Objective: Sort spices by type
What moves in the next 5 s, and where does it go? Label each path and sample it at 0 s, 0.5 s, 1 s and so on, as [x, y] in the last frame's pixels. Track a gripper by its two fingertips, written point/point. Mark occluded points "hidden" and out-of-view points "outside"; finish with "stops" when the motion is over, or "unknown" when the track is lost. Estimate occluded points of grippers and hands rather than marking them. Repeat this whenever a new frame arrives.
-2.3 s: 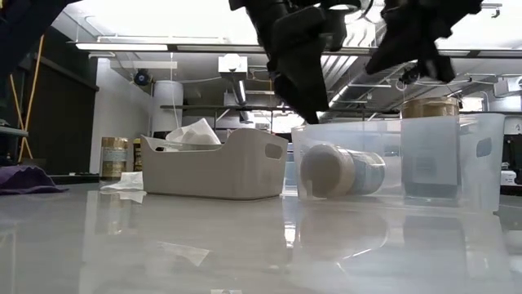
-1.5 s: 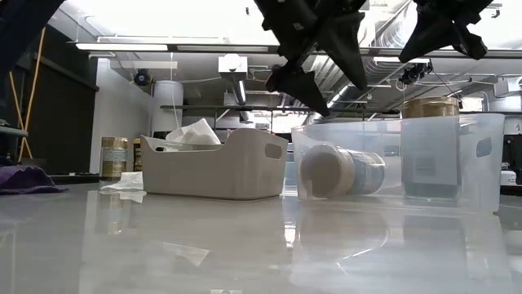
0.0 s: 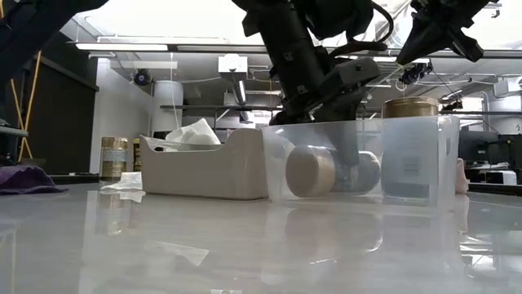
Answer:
spice jar with gold lid: [333, 171] [336, 171] [340, 171] [340, 171] [341, 172] [338, 173] [335, 173] [337, 156] [329, 108] [296, 46] [255, 5]
spice jar with gold lid: [410, 150] [416, 149] stops
robot's left gripper: [325, 168]/[349, 163] [352, 112]/[354, 111] [337, 125]/[349, 114] [334, 141]/[358, 122] [340, 156]/[367, 142] [331, 176]/[356, 173] [322, 187]/[342, 195] [329, 178]/[343, 183] [328, 121]/[339, 118] [296, 47]/[301, 40] outside
robot's right gripper: [396, 64]/[396, 64] [396, 64]/[396, 64] [396, 64]/[396, 64] [396, 64]/[396, 64] [395, 63]/[395, 63] [392, 64]/[392, 64] [392, 64]/[392, 64] [393, 64]/[393, 64] [391, 61]/[391, 61] [362, 0]/[363, 5] outside

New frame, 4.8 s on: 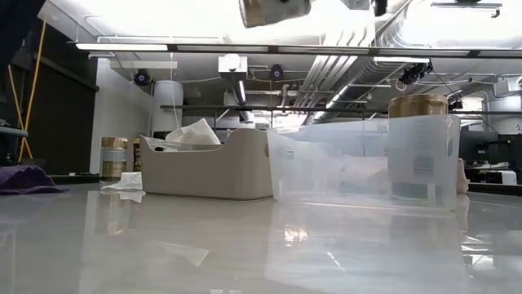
spice jar with gold lid: [275, 4] [225, 8] [230, 14] [248, 14] [251, 15] [256, 19] [260, 23] [295, 19] hidden hidden hidden
robot's left gripper: [278, 15]/[283, 4] [221, 5]/outside [244, 21]/[249, 4] [255, 19]/[259, 6] [262, 19]/[264, 10] [261, 21]/[263, 13] [253, 34]/[260, 23] [188, 42]/[196, 25] outside outside outside
robot's right gripper: outside outside outside/[283, 1] outside/[271, 8] outside/[267, 7] outside/[266, 10] outside/[272, 14] outside/[310, 15] outside outside outside

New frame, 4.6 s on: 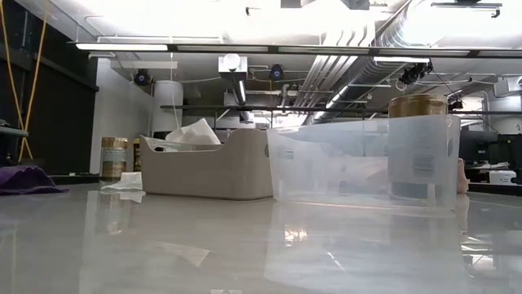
spice jar with gold lid: hidden hidden hidden hidden [269, 11] [310, 68] [312, 122] [313, 134] [315, 147] stops
robot's left gripper: outside outside outside outside [272, 24]/[275, 6] [308, 82]/[309, 71] [309, 132]/[310, 127] [314, 130]/[313, 123] [328, 96]/[331, 82] [276, 74]/[280, 57] [279, 85]/[279, 84]

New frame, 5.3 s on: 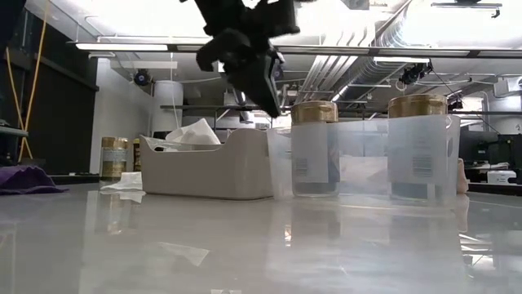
spice jar with gold lid: [315, 149] [320, 149] [325, 148] [333, 148] [354, 148] [360, 148] stops
robot's left gripper: [278, 116]/[278, 116] [288, 116]/[288, 116] [292, 120]/[292, 120] [305, 129]/[305, 129] [327, 126]/[327, 126] [261, 125]/[261, 125] [176, 99]/[176, 99] [132, 110]/[147, 112] [112, 115]/[120, 118] [113, 129]/[113, 129] [114, 131]/[114, 131]

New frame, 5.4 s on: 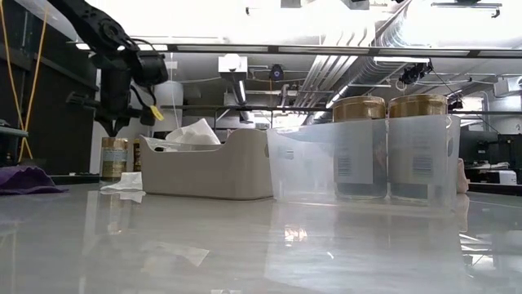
spice jar with gold lid: [114, 159] [115, 159] [103, 158] [86, 152] [72, 146] [57, 140] [48, 136] [48, 136] [48, 136] [51, 136] [75, 121]
robot's left gripper: [113, 137]/[113, 137] [115, 140]/[115, 140] [99, 137]/[99, 137] [90, 126]/[90, 126] [76, 86]/[76, 86] [153, 40]/[152, 39] [61, 30]/outside [79, 55]/outside [96, 83]/[32, 52] [90, 113]/[23, 90] [99, 108]/[56, 91]

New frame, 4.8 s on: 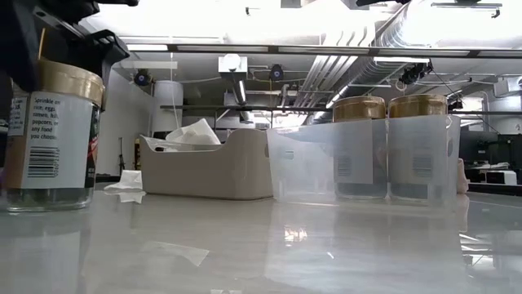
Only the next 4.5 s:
spice jar with gold lid: [53, 136] [107, 97] [226, 59] [300, 67] [306, 99] [306, 125] [308, 128] [310, 129] [310, 137] [309, 147]
robot's left gripper: [102, 111]/[44, 88] [99, 105]/[65, 91] [250, 9]/outside [307, 51]/[305, 45] [306, 79]/[301, 74] [312, 103]/[303, 99] [318, 103]/[312, 96] [316, 104]/[314, 100] [320, 101]/[313, 91] [317, 128]/[310, 124]

